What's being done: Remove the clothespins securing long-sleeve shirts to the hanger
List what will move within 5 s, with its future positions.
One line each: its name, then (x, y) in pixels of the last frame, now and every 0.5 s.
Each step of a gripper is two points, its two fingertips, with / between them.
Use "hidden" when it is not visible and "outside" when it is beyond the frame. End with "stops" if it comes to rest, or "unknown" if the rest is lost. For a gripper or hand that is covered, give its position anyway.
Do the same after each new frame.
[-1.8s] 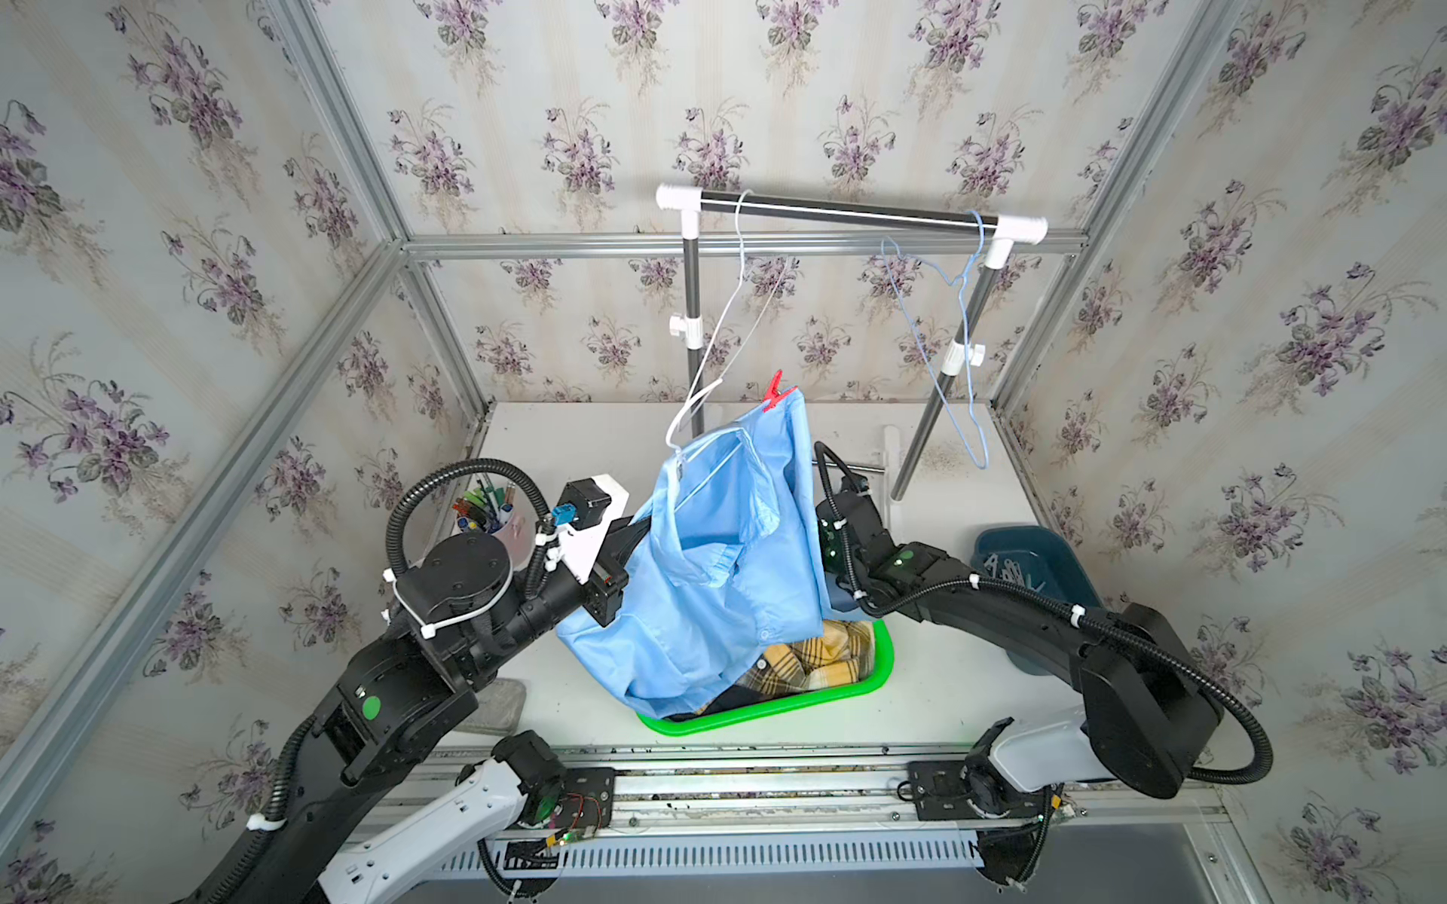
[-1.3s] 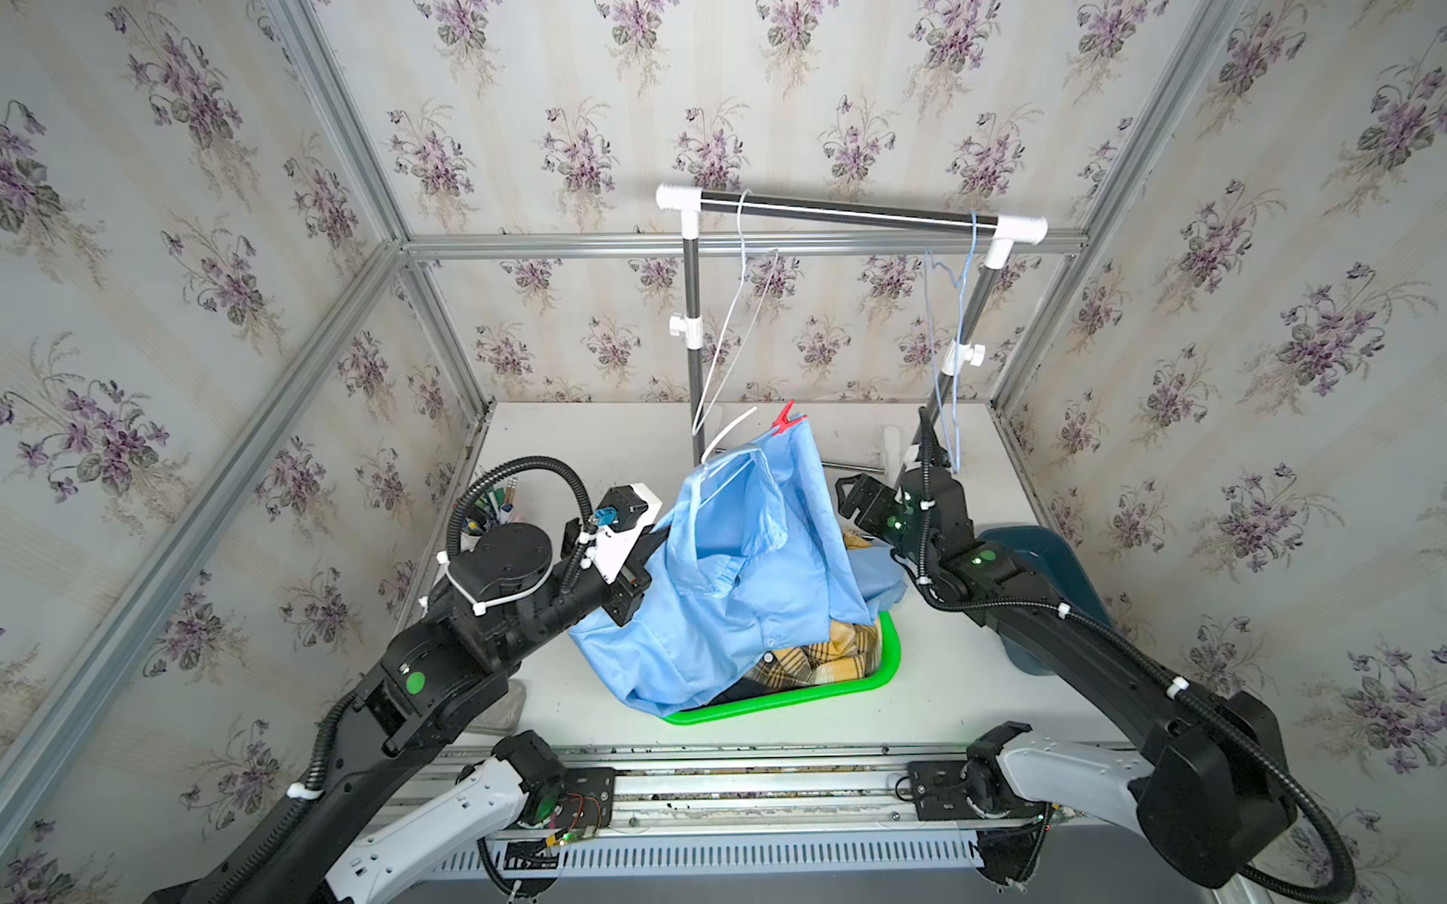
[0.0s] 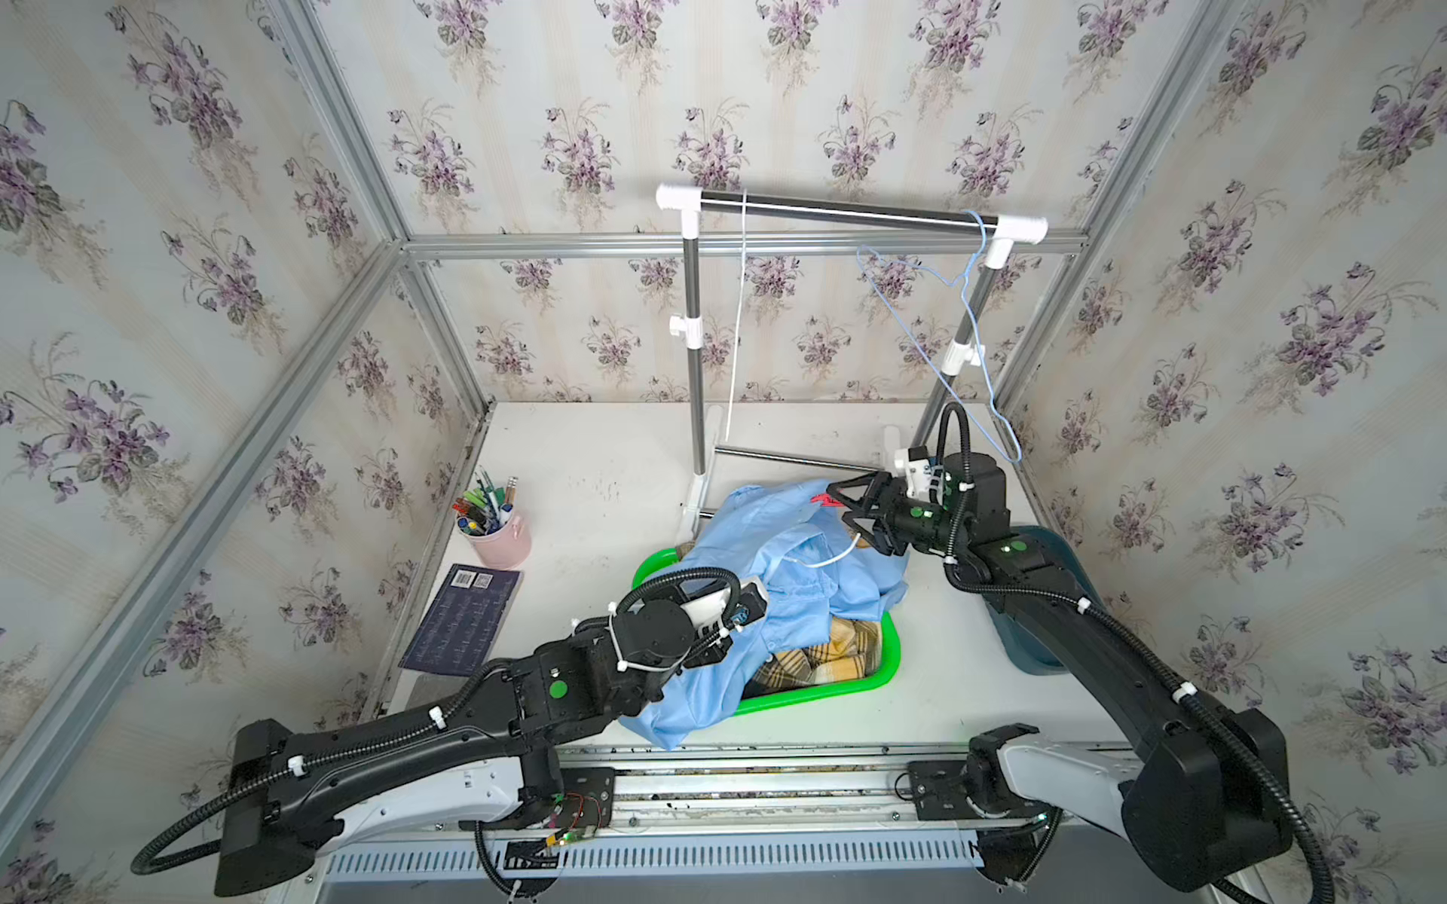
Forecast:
red clothespin: (825, 499) (831, 508) (828, 508) (828, 508) (835, 514) (837, 515) (837, 515) (837, 515) (853, 513) (953, 538) (1029, 576)
white wire hanger: (791, 554) (803, 570) (806, 573) (807, 574) (813, 581) (815, 585) (816, 585) (816, 585) (814, 582) (806, 573) (800, 565)
robot's right gripper: (830, 489)/(843, 515) (828, 492)/(836, 511) (829, 500)/(834, 512) (833, 509)/(835, 515) (834, 495)/(842, 518) (836, 510)/(840, 527) (841, 498)/(843, 513) (841, 507)/(842, 514) (855, 510)/(856, 515) (981, 508)/(981, 513) (1047, 579)/(1050, 585)

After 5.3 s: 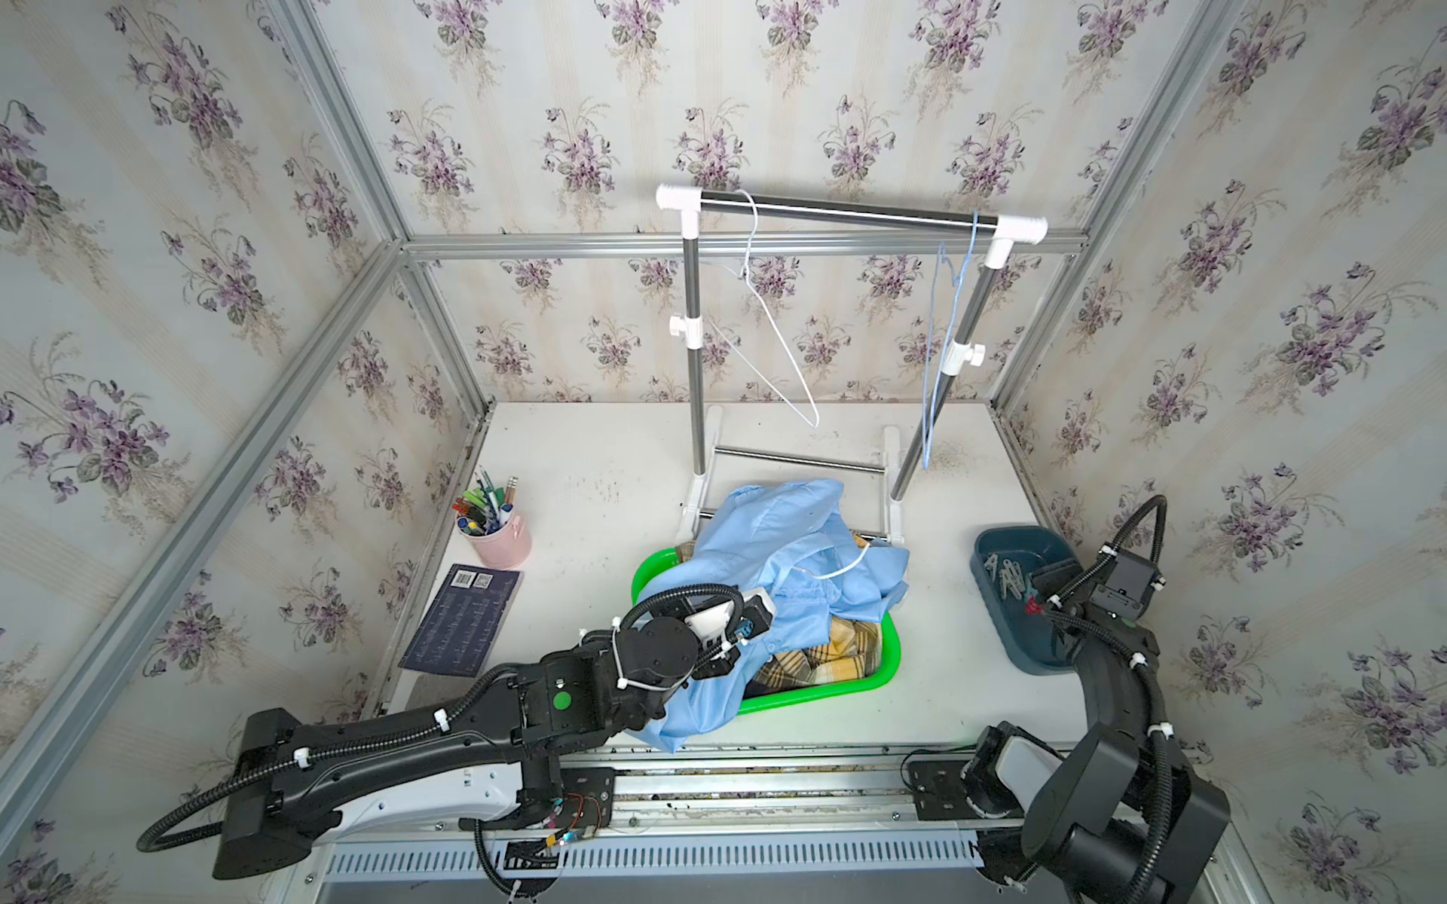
white wire hanger: (800, 563) (783, 551) (765, 540) (750, 532) (753, 539) (784, 567) (799, 588) (798, 592) (802, 592) (803, 588) (799, 575)
white wire hanger: (757, 323) (756, 323) (754, 323) (752, 323) (750, 323) (743, 323) (735, 323) (729, 323) stops
light blue wire hanger: (945, 334) (935, 333) (926, 331) stops
robot's left gripper: (736, 588)/(737, 590) (717, 566)/(719, 568) (707, 567)/(708, 569) (707, 575)/(709, 576) (702, 584)/(703, 586) (698, 591)/(730, 627) (796, 632)/(807, 677) (846, 636)/(849, 659) (849, 637)/(850, 659) (857, 637)/(858, 639) (851, 604)/(852, 607)
robot's right gripper: (1048, 573)/(1067, 610) (889, 497)/(928, 513) (788, 546)/(827, 535) (811, 502)/(813, 502) (814, 490)/(815, 489) (820, 510)/(822, 510) (811, 511)/(812, 511) (816, 520)/(817, 520) (822, 521)/(823, 521) stops

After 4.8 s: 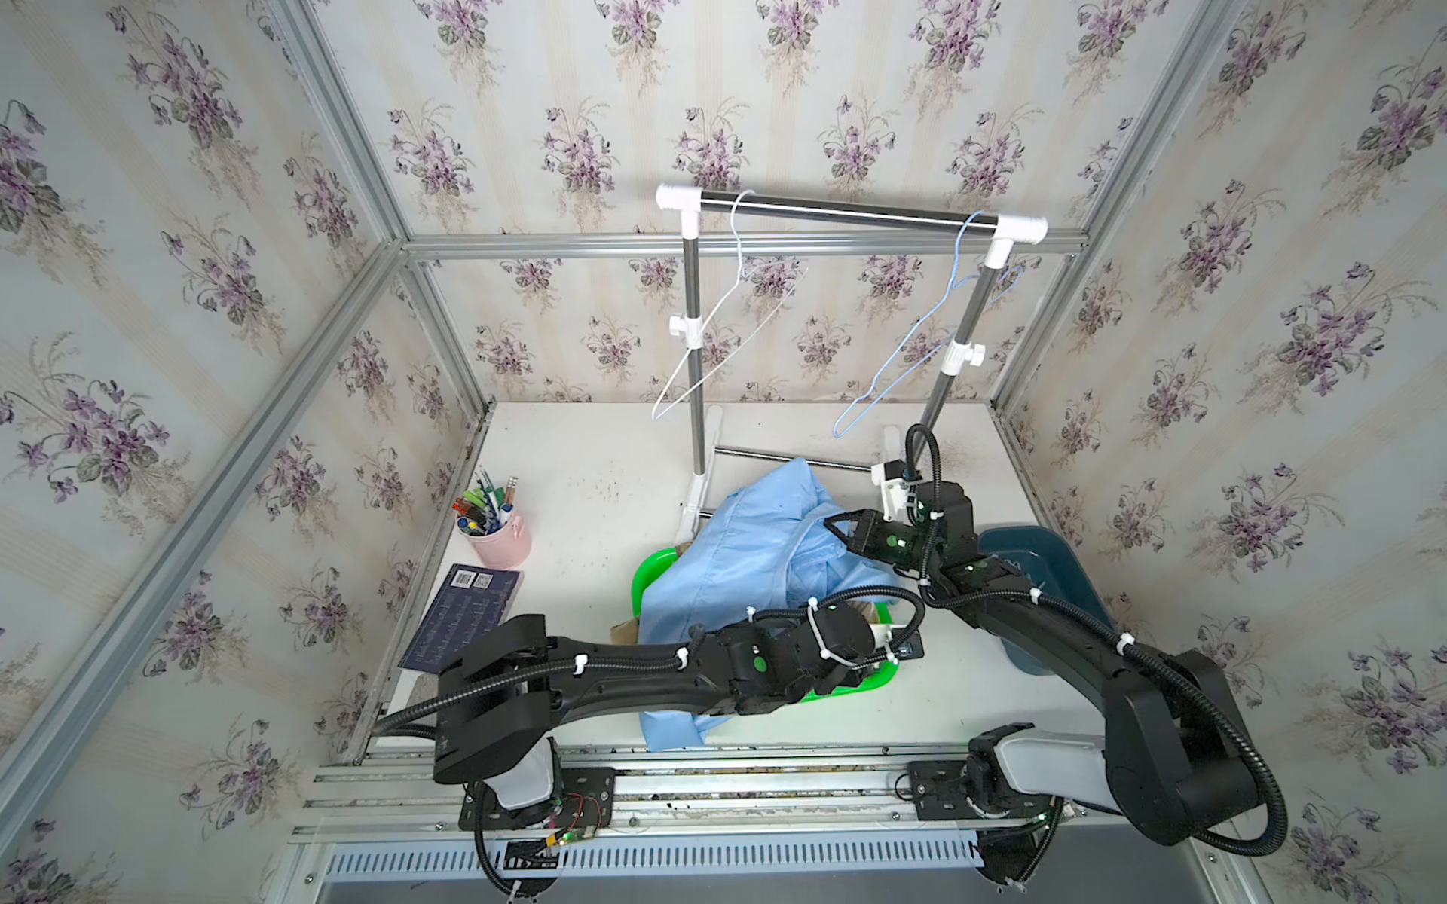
light blue shirt: (751, 588) (751, 591) (752, 594) (753, 597) (752, 598) (752, 600) (754, 596) (740, 602) (732, 603) (719, 612) (721, 612)
white wire hanger: (803, 583) (794, 562) (785, 541) (782, 520) (793, 506) (759, 513) (750, 510) (771, 484) (756, 447) (686, 417) (678, 451)
robot's left gripper: (860, 618)/(860, 621) (814, 564)/(816, 567) (789, 554)/(791, 557) (788, 572)/(790, 574) (822, 521)/(824, 524) (754, 526)/(756, 529) (705, 547)/(707, 549) (730, 508)/(732, 510) (738, 434)/(740, 437) (608, 419)/(611, 421) (656, 489)/(658, 491)
robot's right gripper: (827, 521)/(828, 521) (829, 514)/(830, 515) (827, 506)/(828, 506) (806, 471)/(807, 471) (774, 498)/(775, 498) (805, 466)/(805, 467) (803, 478)/(804, 478) (770, 517)/(771, 517) (779, 533)/(780, 533) (780, 579)/(781, 579) (796, 551)/(832, 553)

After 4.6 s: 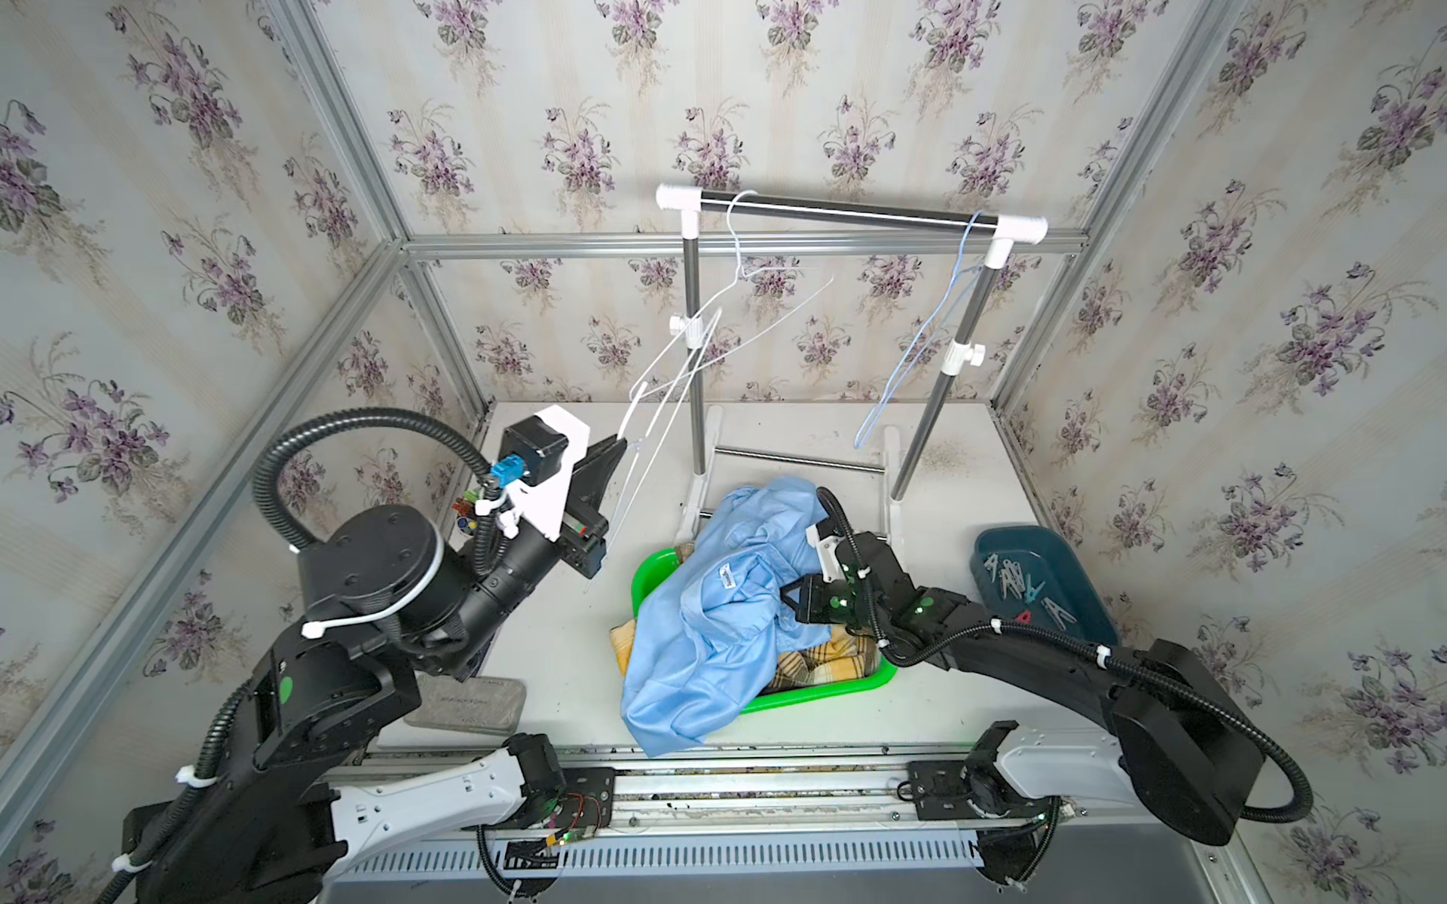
white wire hanger: (669, 411) (681, 461) (692, 511) (703, 560) (694, 527) (715, 505) (741, 467) (748, 458) (756, 461) (771, 471) (796, 444)
robot's left gripper: (622, 438)/(625, 441) (668, 504)/(670, 506) (697, 525)/(700, 527) (696, 521)/(699, 523) (682, 494)/(685, 496) (702, 453)/(705, 455) (752, 403)/(755, 404) (749, 395)/(752, 395) (752, 397)/(755, 397) (717, 376)/(780, 381) (630, 334)/(713, 342)
robot's right gripper: (780, 593)/(782, 593) (810, 542)/(848, 547) (859, 587)/(889, 614) (870, 545)/(871, 546) (775, 577)/(776, 577) (779, 551)/(807, 549) (730, 583)/(772, 561) (723, 576)/(755, 565) (754, 575)/(756, 574) (776, 577)/(778, 577) (774, 576)/(775, 575)

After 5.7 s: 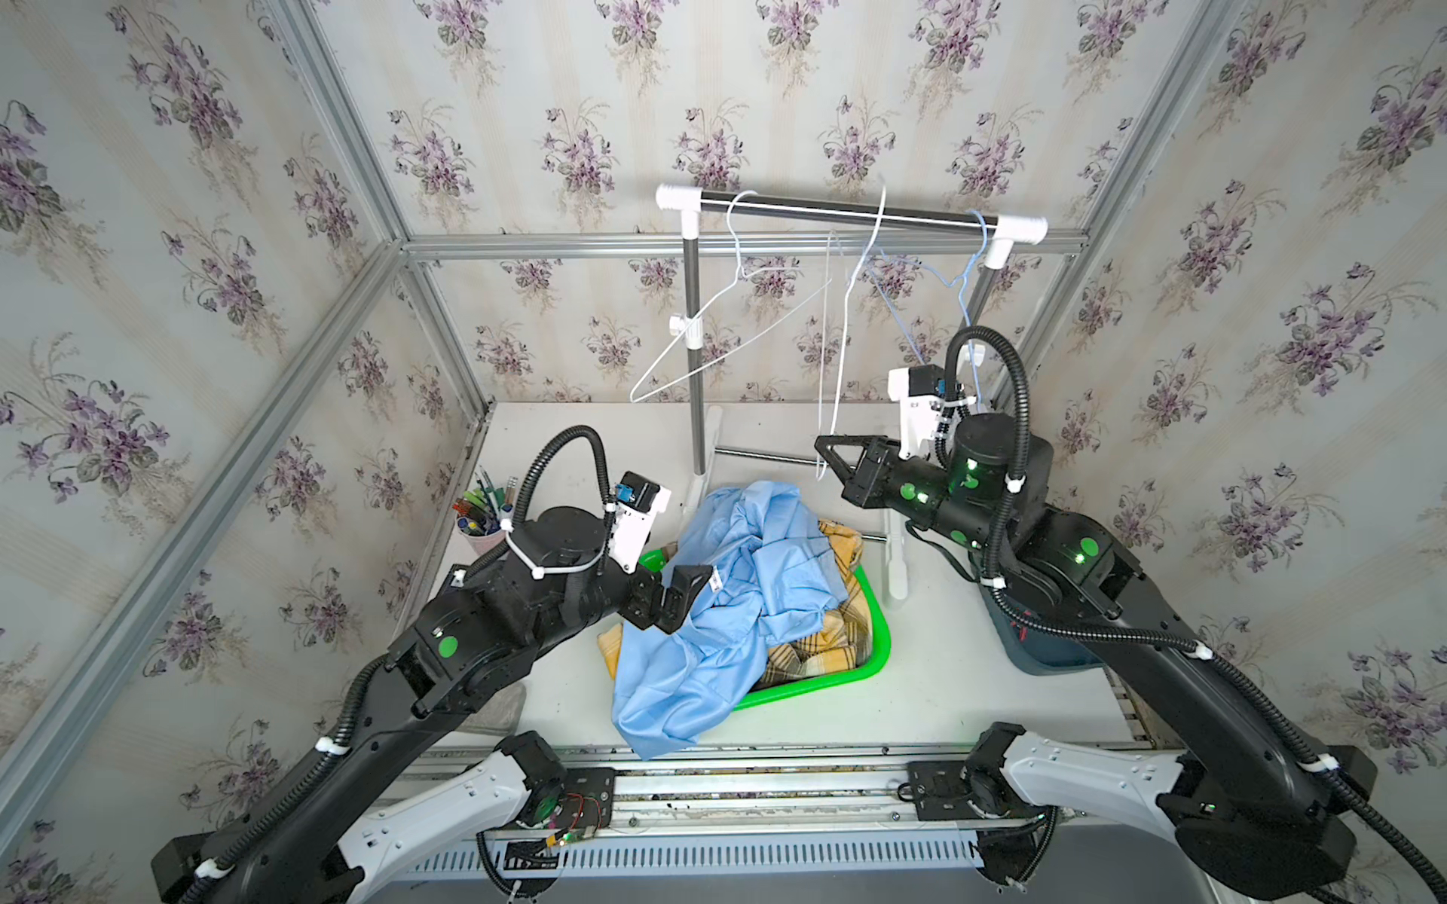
light blue shirt: (721, 610) (721, 610) (721, 610) (721, 610) (721, 610) (725, 609) (737, 601) (748, 595) (773, 582) stops
white wire hanger: (846, 339) (871, 323) (875, 332) (870, 335) (866, 337) stops
green plastic basket: (755, 619) (755, 619) (755, 619) (755, 619) (755, 619) (755, 619) (755, 623) (755, 624) (772, 604) (780, 594) (780, 594)
robot's left gripper: (650, 535)/(709, 568) (657, 556)/(713, 587) (659, 547)/(716, 578) (642, 557)/(700, 587) (618, 626)/(679, 634) (647, 636)/(693, 637) (718, 610)/(720, 610) (738, 610)/(740, 610) (778, 600)/(779, 600) (731, 571)/(775, 586) (666, 578)/(720, 587)
robot's right gripper: (821, 441)/(822, 441) (842, 413)/(844, 413) (837, 428)/(854, 435) (849, 471)/(882, 478) (809, 567)/(848, 572) (780, 562)/(820, 563) (779, 569)/(810, 569) (773, 623)/(797, 619) (768, 638)/(792, 639) (797, 590)/(832, 593) (843, 532)/(887, 545)

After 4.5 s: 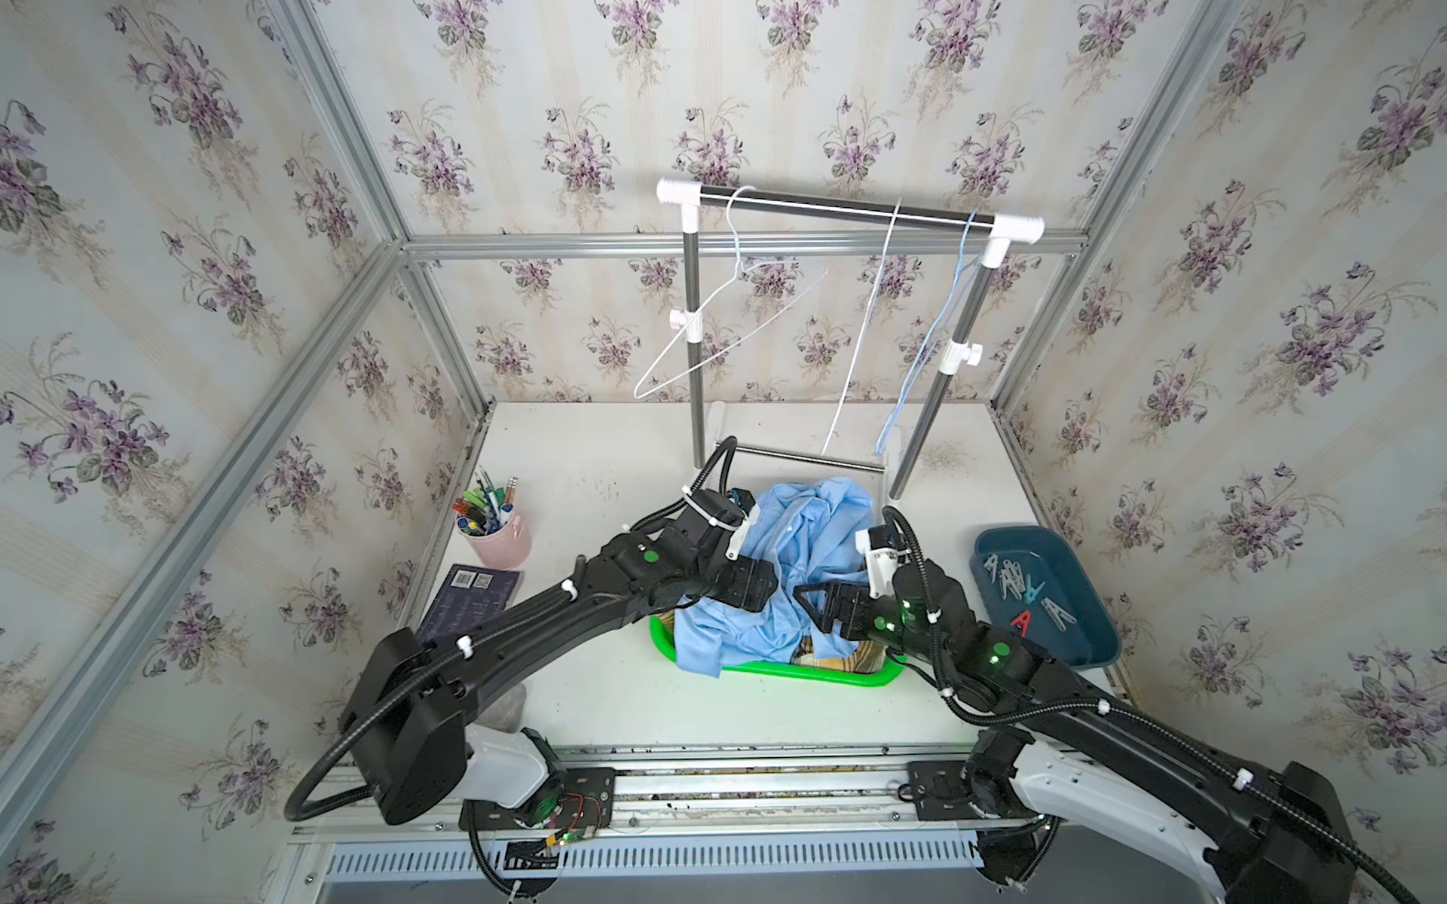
light blue shirt: (778, 576) (781, 575) (779, 574) (777, 578) (780, 570) (782, 563) (786, 580) (789, 585) (789, 585) (789, 585) (785, 617)
light blue wire hanger: (929, 334) (925, 333) (917, 330) (909, 325) (913, 327) (903, 315) (911, 323) (935, 325) stops
yellow plaid shirt: (789, 603) (789, 603) (789, 603) (786, 601) (782, 581) (782, 574) (782, 593) (793, 594) (796, 594) (796, 594) (782, 609)
robot's left gripper: (731, 571)/(775, 586) (666, 578)/(720, 588) (692, 604)/(720, 608) (727, 592)/(728, 593) (726, 598)/(727, 598) (711, 563)/(740, 568) (746, 561)/(777, 566) (734, 598)/(762, 603) (734, 602)/(763, 609) (736, 601)/(765, 608) (716, 601)/(761, 615)
robot's right gripper: (797, 590)/(832, 593) (842, 532)/(887, 545) (805, 502)/(838, 509) (767, 574)/(768, 574) (784, 590)/(784, 590) (787, 588)/(792, 588) (784, 618)/(795, 618) (806, 550)/(839, 555) (797, 513)/(830, 519) (798, 533)/(800, 533) (805, 603)/(806, 603)

